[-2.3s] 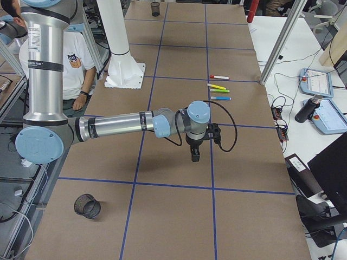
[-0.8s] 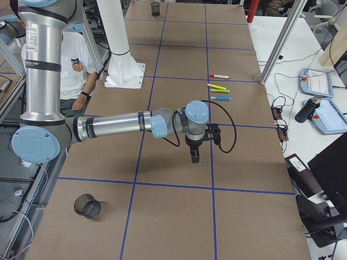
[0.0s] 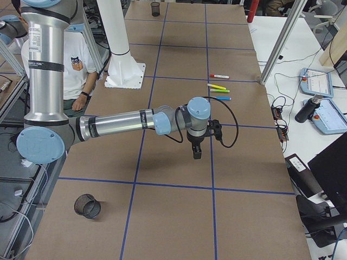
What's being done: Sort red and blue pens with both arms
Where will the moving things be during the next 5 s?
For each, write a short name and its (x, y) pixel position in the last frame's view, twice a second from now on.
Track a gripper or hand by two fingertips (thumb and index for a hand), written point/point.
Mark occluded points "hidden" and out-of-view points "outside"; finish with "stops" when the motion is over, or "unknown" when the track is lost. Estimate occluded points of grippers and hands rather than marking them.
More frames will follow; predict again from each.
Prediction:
red-capped white pen: (220, 77) (220, 77) (220, 77) (220, 77) (220, 77) (220, 77) (220, 77) (220, 77) (220, 77) (217, 65) (215, 51)
robot's left gripper: (194, 3)/(192, 6) (201, 15)/(198, 18) (202, 35)/(201, 39) (206, 55)/(206, 60) (212, 66)/(211, 71) (212, 70)/(211, 75) (212, 73)/(211, 77) (211, 74)/(211, 77) (210, 75)/(210, 77) (213, 71)/(213, 72) (207, 52)/(207, 53)
robot's right gripper: (193, 140)/(196, 156) (194, 123)/(196, 137) (197, 99)/(197, 112) (198, 88)/(198, 100) (204, 91)/(203, 102) (207, 93)/(205, 104) (207, 95)/(206, 105) (207, 96)/(206, 106) (207, 97)/(206, 107) (209, 94)/(208, 105) (214, 91)/(212, 101)

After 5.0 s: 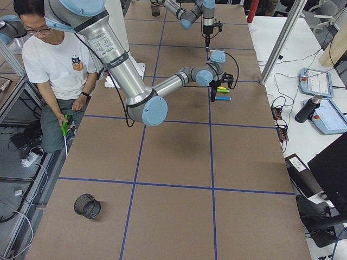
blue pen: (221, 98) (221, 98) (221, 98) (221, 98) (221, 96) (221, 95) (220, 93) (218, 92) stops
red-capped white pen: (215, 50) (211, 39) (208, 28) (203, 19) (192, 15) (181, 11) (177, 7) (177, 3) (176, 2) (174, 3) hidden
hand on the left: (67, 121)/(63, 126) (63, 119)/(60, 125) (60, 117)/(58, 124) (57, 117)/(56, 125) (59, 122)/(57, 129) (61, 127)/(57, 133) (61, 130)/(56, 136) stops
hand on the right: (72, 107)/(74, 110) (70, 106)/(72, 109) (68, 104)/(70, 108) (66, 104)/(68, 108) (65, 107)/(66, 111) (63, 109)/(63, 114) (63, 110)/(63, 115) stops
robot's left gripper: (206, 51)/(206, 51) (199, 29)/(199, 30) (197, 22)/(197, 23) (196, 20)/(196, 20) (189, 15)/(190, 15) (174, 9)/(174, 9) (163, 9)/(164, 9) (167, 6)/(168, 6) (170, 3)/(170, 4) (167, 4)/(167, 4) (166, 2)/(167, 3)
robot's right gripper: (214, 91)/(213, 101) (215, 94)/(214, 102) (215, 96)/(214, 101) (214, 97)/(213, 100) (217, 93)/(217, 95) (215, 90)/(214, 93) (209, 90)/(208, 93) (208, 88)/(208, 90) stops

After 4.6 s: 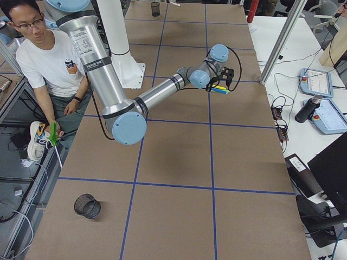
blue pen: (217, 90) (217, 90) (216, 90) (216, 90) (214, 92) (213, 94) (210, 99) (205, 110) (203, 125) (202, 143) (184, 159)
red-capped white pen: (173, 3) hidden hidden hidden hidden hidden (155, 8) stops
robot's left gripper: (167, 4)/(167, 4) (166, 1)/(166, 2) outside outside outside outside outside outside outside outside outside
robot's right gripper: (208, 87)/(208, 90) (208, 87)/(208, 89) (208, 87)/(207, 89) (206, 86)/(206, 89) (205, 87)/(205, 90) (205, 89)/(204, 91) (200, 93)/(200, 96) (191, 102)/(190, 105) (194, 117)/(193, 120) (197, 142)/(197, 145) (192, 161)/(192, 164)

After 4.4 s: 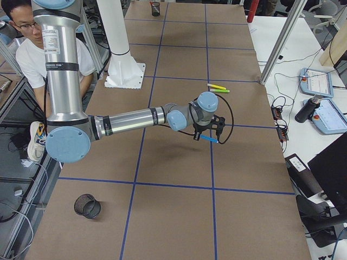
blue pen: (208, 139) (189, 155) (170, 171) (152, 187) (115, 196) (86, 202) (79, 201) (76, 200) (79, 202) (82, 204) (84, 205)
robot's left gripper: outside outside outside (207, 0)/(210, 2) stops
robot's right gripper: (197, 135)/(196, 137) (196, 157)/(196, 160) (174, 171)/(174, 174) (144, 182)/(144, 186) (110, 192)/(109, 196) (79, 199)/(78, 203) (71, 197)/(70, 201) (69, 195)/(68, 199) (70, 196)/(69, 200) (71, 197)/(70, 201) (83, 191)/(78, 205)

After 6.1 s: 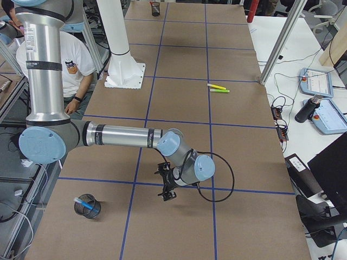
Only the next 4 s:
robot's right gripper: (156, 174)/(160, 194) (183, 170)/(189, 189) (196, 167)/(203, 185) (201, 164)/(207, 181) (206, 157)/(211, 174) (206, 156)/(211, 173) (206, 155)/(211, 172) (206, 154)/(211, 170) (206, 153)/(211, 169)

